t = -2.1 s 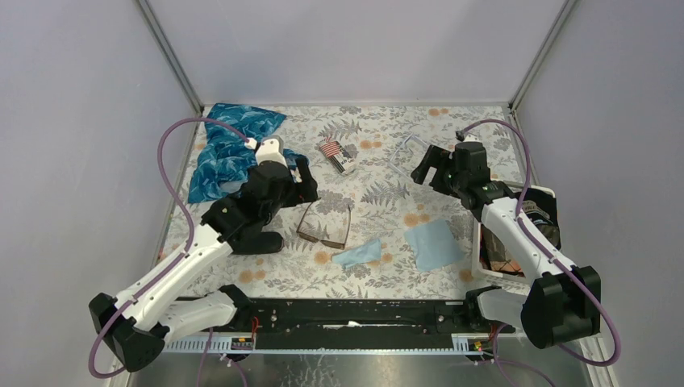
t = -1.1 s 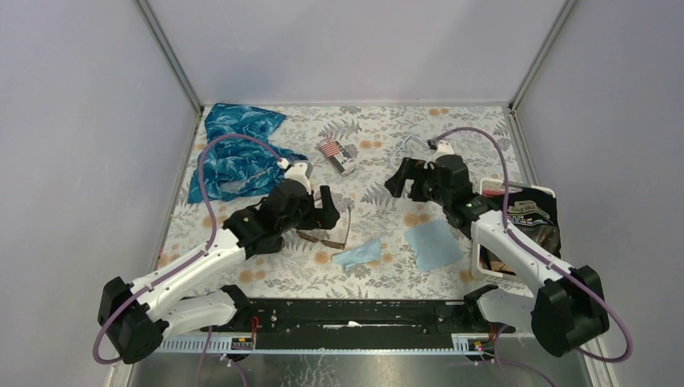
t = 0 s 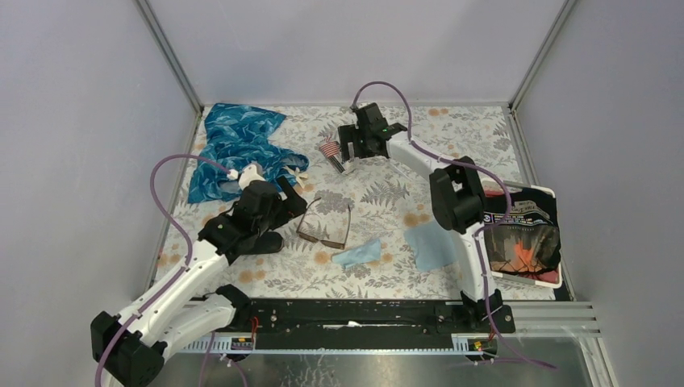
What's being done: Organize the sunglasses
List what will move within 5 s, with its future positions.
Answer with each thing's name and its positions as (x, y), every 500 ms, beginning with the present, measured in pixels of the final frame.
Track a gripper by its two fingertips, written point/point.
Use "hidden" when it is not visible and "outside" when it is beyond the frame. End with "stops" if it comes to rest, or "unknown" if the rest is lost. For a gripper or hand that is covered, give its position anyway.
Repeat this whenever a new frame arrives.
flag-patterned glasses case: (338, 156) (338, 156) (338, 156) (344, 164) (353, 174) (351, 173) (351, 175) (348, 177) stops
robot's left gripper: (280, 215)/(305, 202) (285, 221)/(311, 209) (286, 221)/(311, 209) (282, 215)/(305, 201) (319, 193)/(334, 180) (335, 188)/(342, 175) (339, 183)/(341, 170) (341, 181)/(342, 167) stops
robot's right gripper: (343, 157)/(368, 153) (335, 162)/(358, 157) (333, 168)/(349, 162) (347, 184)/(365, 183) (356, 192)/(366, 200) (350, 177)/(351, 187) (351, 181)/(351, 191) (347, 185)/(347, 194) (345, 187)/(345, 196) (344, 184)/(342, 196) (349, 181)/(344, 196)

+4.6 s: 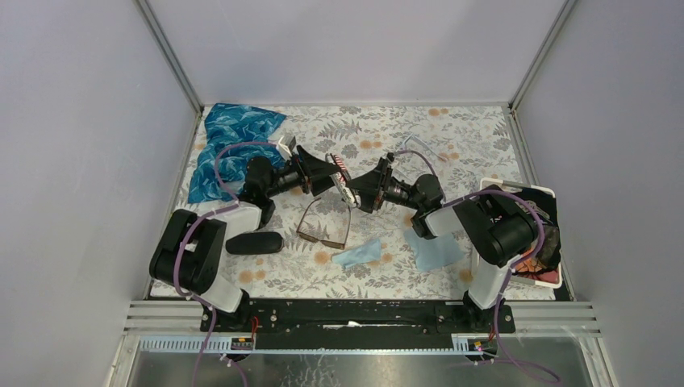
flag-patterned glasses case: (344, 181) (345, 177) (343, 180) (342, 184) (343, 183) (344, 183) (344, 183) (346, 180) (347, 177) (351, 178) (362, 185)
robot's right gripper: (345, 184)/(342, 196) (351, 179)/(345, 194) (354, 174)/(346, 194) (354, 173)/(346, 196) (355, 179)/(351, 197) (350, 187)/(352, 201) (349, 188)/(347, 199) (353, 184)/(348, 198) (358, 176)/(351, 192) (361, 171)/(353, 188) (361, 187)/(357, 208)

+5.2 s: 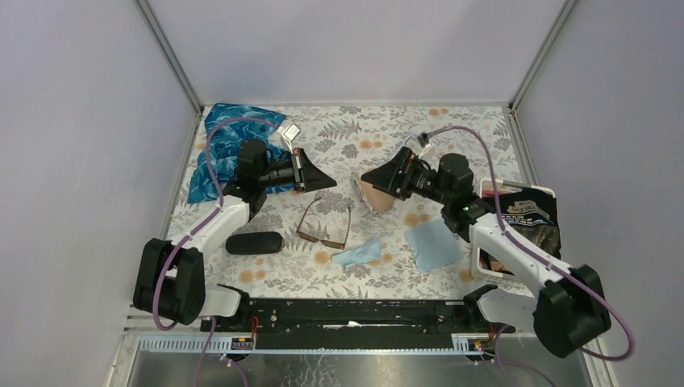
flag-patterned glasses case: (373, 192) (371, 195) (371, 195) (370, 192) (366, 177) (362, 165) stops
brown sunglasses: (324, 226) (324, 226) (324, 226) (324, 226) (324, 226) (322, 225) (313, 223) (304, 220) (294, 218) stops
robot's left gripper: (338, 181)/(338, 181) (337, 184)/(337, 184) (334, 193)/(337, 192) (326, 209)/(341, 204) (321, 212)/(338, 206) (319, 213)/(337, 207) (328, 211)/(350, 210) (365, 249)/(388, 254) (332, 228)/(355, 227) (330, 222)/(354, 220) (323, 251)/(348, 249)
robot's right gripper: (362, 177)/(373, 185) (373, 196)/(394, 201) (379, 197)/(405, 200) (380, 204)/(403, 208) (385, 195)/(386, 195) (377, 172)/(378, 172) (378, 161)/(402, 158) (427, 192)/(453, 199) (410, 208)/(433, 217) (385, 238)/(398, 241) (374, 257)/(382, 259)

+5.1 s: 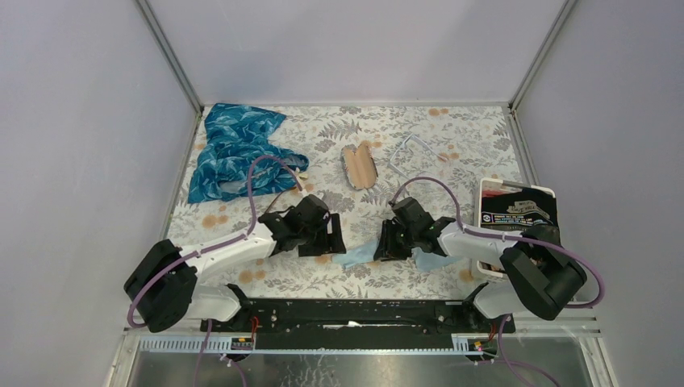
folded light blue cleaning cloth: (358, 254) (358, 254) (358, 254) (358, 254) (358, 250) (358, 242) (359, 235) (359, 227) (359, 220) (360, 212) (360, 204)
robot's left gripper: (323, 254)/(345, 252) (322, 261)/(336, 259) (329, 260)/(336, 258) (339, 256)/(339, 256) (341, 252)/(341, 252) (343, 252)/(343, 252) (354, 204)/(354, 204) (340, 244)/(340, 244) (346, 244)/(346, 244) stops
robot's right gripper: (374, 258)/(380, 258) (376, 254)/(376, 254) (376, 251)/(376, 251) (371, 249)/(382, 250) (368, 251)/(379, 253) (369, 254)/(369, 254) (362, 215)/(362, 215) (376, 241)/(387, 241) (368, 238)/(383, 239) (370, 239)/(375, 240) (373, 241)/(373, 241)

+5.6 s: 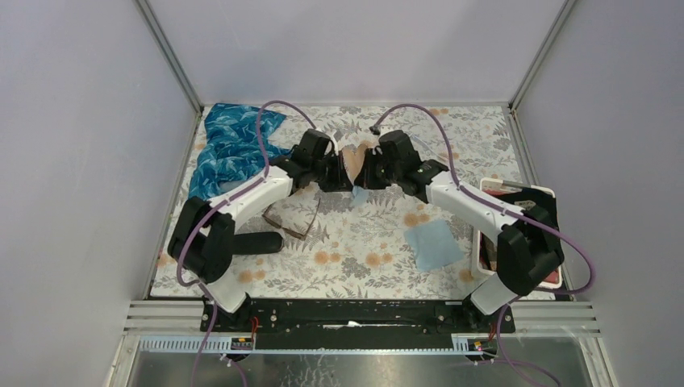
folded light blue cleaning cloth: (360, 195) (358, 229) (357, 221) (357, 195) (350, 222) (344, 245) (342, 245) (343, 227) (346, 201) (349, 205) (352, 219)
robot's left gripper: (354, 189)/(354, 189) (337, 258)/(337, 258) (341, 248)/(341, 248) (346, 181)/(346, 181) (335, 260)/(335, 260) (338, 259)/(338, 259) (337, 257)/(337, 257) (337, 258)/(337, 258) (344, 215)/(344, 215) (330, 236)/(330, 236) (332, 232)/(332, 232)
robot's right gripper: (356, 183)/(356, 183) (384, 247)/(384, 247) (381, 240)/(381, 240) (367, 190)/(367, 190) (390, 251)/(390, 251) (379, 246)/(386, 247) (352, 233)/(364, 233) (349, 238)/(349, 238) (347, 192)/(347, 192) (373, 211)/(373, 211) (376, 210)/(376, 210)

